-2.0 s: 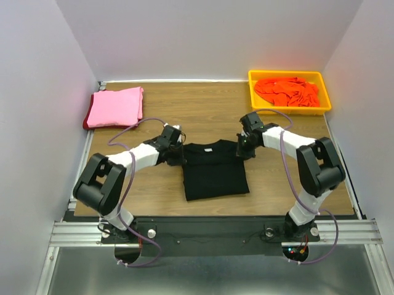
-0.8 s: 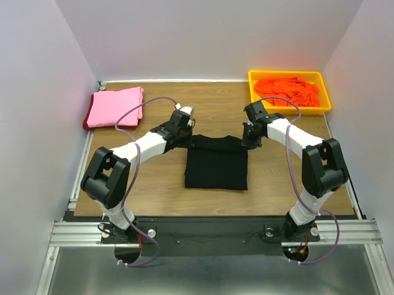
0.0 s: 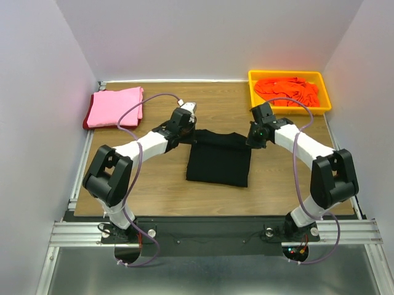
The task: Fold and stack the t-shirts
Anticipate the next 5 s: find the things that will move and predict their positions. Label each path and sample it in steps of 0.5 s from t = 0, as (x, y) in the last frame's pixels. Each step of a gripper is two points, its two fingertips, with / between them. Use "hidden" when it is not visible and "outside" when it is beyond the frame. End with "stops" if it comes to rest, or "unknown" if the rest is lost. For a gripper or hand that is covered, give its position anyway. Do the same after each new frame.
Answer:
black folded t-shirt: (220, 158) (222, 158) (223, 159) (223, 159) (223, 159) (223, 159) (223, 159) (222, 156) (222, 152) stops
robot's left gripper: (194, 137)/(194, 137) (196, 142)/(197, 142) (182, 127)/(199, 129) (194, 150)/(204, 152) (192, 167)/(202, 169) (194, 148)/(207, 151) (206, 138)/(210, 139) (202, 132)/(206, 132) (195, 118)/(205, 119) (206, 135)/(209, 136) (196, 130)/(201, 129)
robot's right gripper: (249, 146)/(249, 146) (251, 153)/(251, 153) (251, 140)/(261, 143) (229, 152)/(235, 152) (241, 142)/(246, 143) (243, 129)/(247, 130) (238, 139)/(242, 141) (243, 142)/(245, 144) (239, 122)/(242, 124) (233, 130)/(236, 132) (239, 128)/(241, 130)

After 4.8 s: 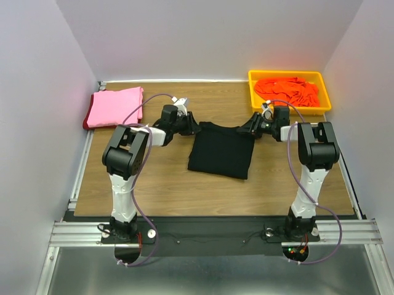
robot's left gripper: (198, 129)/(202, 129) (203, 126)/(209, 127) (197, 157)/(202, 157) (198, 154)/(203, 155) (196, 161)/(199, 161) (192, 157)/(198, 157) (187, 153)/(200, 153) (183, 152)/(200, 154) (170, 145)/(186, 143) (148, 153)/(164, 147) (149, 155)/(165, 148)
robot's right gripper: (237, 130)/(240, 133) (235, 125)/(238, 128) (233, 156)/(235, 158) (229, 152)/(232, 153) (232, 178)/(234, 180) (234, 159)/(236, 160) (239, 155)/(243, 157) (242, 144)/(247, 147) (213, 142)/(223, 140) (185, 169)/(194, 162) (186, 170)/(193, 163)

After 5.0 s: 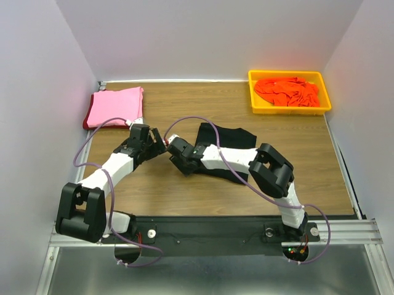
black folded t-shirt: (222, 153) (223, 152) (223, 153) (223, 154) (223, 154) (223, 154) (221, 152) (206, 134) (173, 119) (147, 110) (135, 106)
robot's left gripper: (149, 155)/(165, 148) (155, 157)/(170, 151) (178, 154)/(191, 147) (191, 155)/(201, 146) (195, 152)/(204, 142) (202, 154)/(211, 145) (205, 148)/(206, 148) (188, 125)/(188, 125) (153, 107)/(154, 107) (133, 90)/(133, 91) (124, 83)/(125, 83)
robot's right gripper: (187, 170)/(193, 163) (195, 165)/(195, 165) (206, 164)/(206, 164) (201, 156)/(201, 156) (202, 159)/(202, 159) (201, 157)/(201, 157) (200, 159)/(200, 159) (201, 161)/(216, 152) (209, 166)/(228, 156) (210, 173)/(228, 163) (203, 168)/(221, 159)

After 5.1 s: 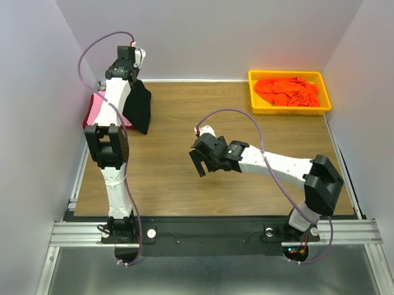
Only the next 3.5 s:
black folded t-shirt: (133, 106) (128, 102) (117, 96) (117, 104) stops
robot's left gripper: (123, 83)/(123, 83) (115, 82)/(116, 82) (96, 80)/(96, 80) (94, 95)/(103, 96) (84, 94)/(103, 94) (95, 95)/(117, 88) (71, 154)/(94, 143) (64, 177)/(85, 162)
robot's right gripper: (202, 168)/(220, 159) (200, 168)/(218, 158) (199, 168)/(217, 158) (199, 168)/(217, 157) (213, 157)/(233, 151) (274, 125)/(298, 131) (316, 131)/(342, 141) (308, 136)/(335, 141)

